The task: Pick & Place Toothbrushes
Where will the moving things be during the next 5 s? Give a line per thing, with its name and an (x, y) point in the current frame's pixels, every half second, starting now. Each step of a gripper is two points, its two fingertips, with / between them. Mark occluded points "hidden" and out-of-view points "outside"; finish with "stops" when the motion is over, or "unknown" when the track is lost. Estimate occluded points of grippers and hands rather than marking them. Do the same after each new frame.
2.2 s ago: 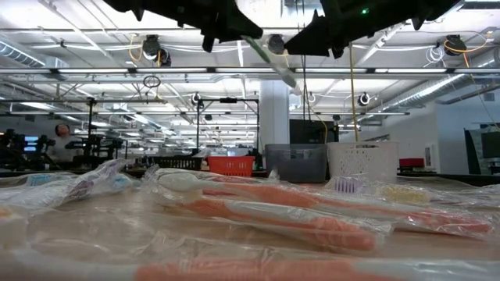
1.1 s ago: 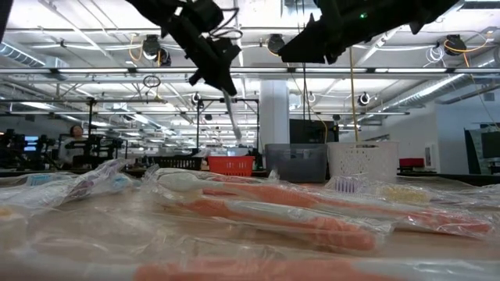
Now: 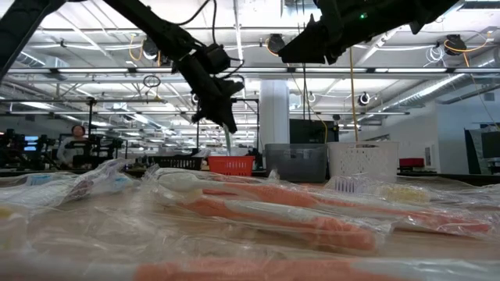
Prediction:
robot's left gripper: (235, 133)/(235, 132) (237, 135)/(237, 135) (239, 135)/(240, 134) (232, 139)/(242, 135) (230, 135)/(244, 132) (226, 128)/(240, 127) (222, 133)/(234, 132) (227, 135)/(233, 134) stops
robot's right gripper: (279, 55)/(283, 60) (280, 56)/(283, 61) (280, 56)/(283, 61) (280, 57)/(283, 62) (280, 57)/(283, 62) (280, 58)/(284, 63) (284, 68)/(285, 73) (285, 123)/(283, 124) (278, 164)/(272, 157) (273, 182)/(266, 173) (272, 193)/(268, 186)

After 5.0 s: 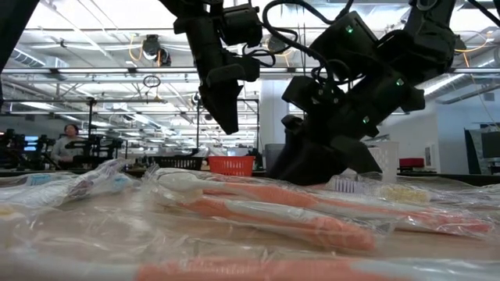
white and green wrapped toothbrush: (295, 184) (295, 178) (294, 172) (291, 170) (279, 182) (278, 180) (277, 179) (280, 180) (280, 180) (280, 176) (284, 154)
red-orange wrapped toothbrush: (309, 188) (310, 183) (311, 179) (310, 177) (308, 188) stops
robot's right gripper: (272, 193)/(268, 186) (269, 168)/(269, 168) (272, 150)/(272, 150) (284, 177)/(282, 175) (284, 180)/(280, 176) (288, 184)/(287, 183) (279, 169)/(279, 169) (292, 149)/(292, 149) (288, 168)/(282, 161) (284, 184)/(278, 176) (282, 181)/(282, 181)

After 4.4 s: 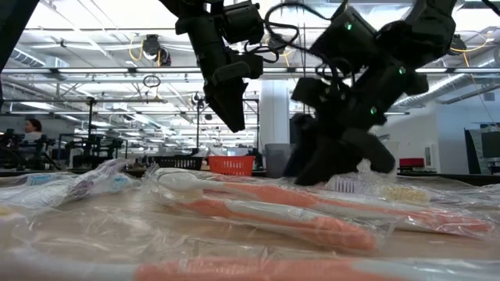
white and green wrapped toothbrush: (280, 180) (283, 158) (286, 136) (298, 109) (313, 53) (316, 26) (314, 21) (314, 22) (314, 25) (287, 40) (261, 67)
robot's left gripper: (236, 131)/(241, 129) (236, 131)/(241, 129) (239, 130)/(244, 128) (251, 112)/(257, 109) (278, 70)/(283, 61) (304, 25)/(309, 11) (307, 24)/(315, 9) (318, 24)/(323, 17) (320, 27)/(321, 26) (291, 54)/(291, 53) (259, 83)/(259, 83)
robot's right gripper: (292, 188)/(284, 179) (282, 183)/(282, 182) (282, 145)/(282, 145) (306, 110)/(306, 110) (319, 32)/(319, 32) (318, 12)/(318, 12) (313, 6)/(313, 6) (312, 8)/(312, 8) (312, 11)/(312, 11) (316, 9)/(317, 18) (318, 13)/(318, 22)

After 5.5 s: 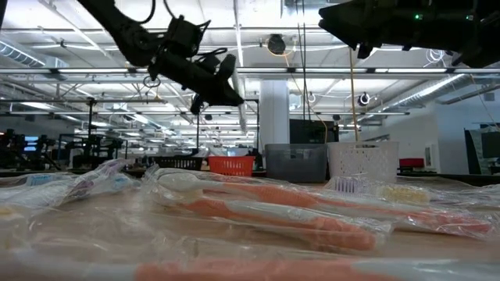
white and green wrapped toothbrush: (238, 97) (223, 123) (229, 130) (230, 137) (230, 153) (230, 153) (230, 153) (230, 153) (229, 153) (223, 153) (220, 139)
robot's left gripper: (243, 103)/(243, 103) (229, 123)/(229, 122) (233, 133)/(234, 131) (232, 134)/(238, 129) (224, 142)/(234, 136) (219, 138)/(227, 138) (196, 141)/(199, 147) (192, 151)/(192, 157) (192, 154)/(192, 158) (190, 153)/(190, 153) (198, 126)/(197, 127)

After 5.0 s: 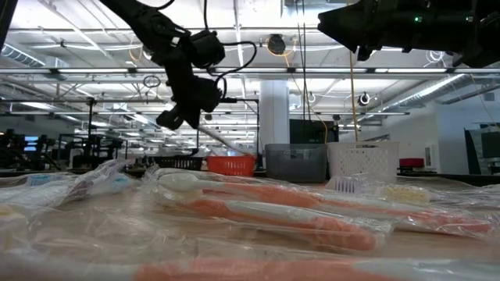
white and green wrapped toothbrush: (220, 139) (218, 136) (216, 134) (213, 135) (217, 141) (220, 158) stops
robot's left gripper: (198, 126)/(197, 127) (200, 122)/(200, 122) (198, 118)/(198, 118) (204, 121)/(203, 121) (204, 123)/(203, 124) (216, 115)/(207, 123) (203, 111)/(199, 122) (199, 132)/(198, 138) (238, 110)/(237, 106) (261, 75)/(261, 65) (263, 72)/(263, 60)
robot's right gripper: (317, 19)/(317, 27) (316, 20)/(317, 28) (315, 27)/(316, 34) (314, 31)/(316, 38) (314, 32)/(316, 39) (314, 33)/(316, 40) (313, 46)/(313, 53) (335, 74)/(329, 83) (428, 120)/(410, 131) outside outside/(492, 168)

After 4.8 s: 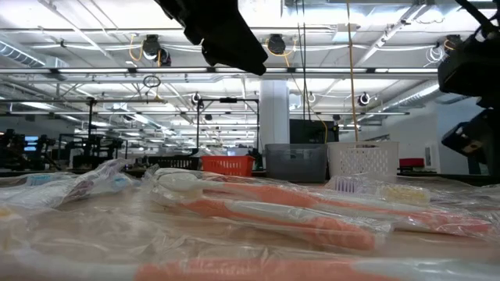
blue and white wrapped toothbrush: hidden hidden hidden hidden (444, 110) (406, 64) (358, 6) (344, 9) (344, 7) (346, 9) (336, 22)
robot's left gripper: (263, 72)/(263, 60) (263, 72)/(263, 61) (263, 72)/(263, 62) (263, 72)/(263, 62) (275, 58)/(277, 45) (298, 19)/outside outside outside outside outside outside
robot's right gripper: outside outside outside outside (443, 115)/(443, 115) (349, 5)/(349, 5) outside outside outside outside outside

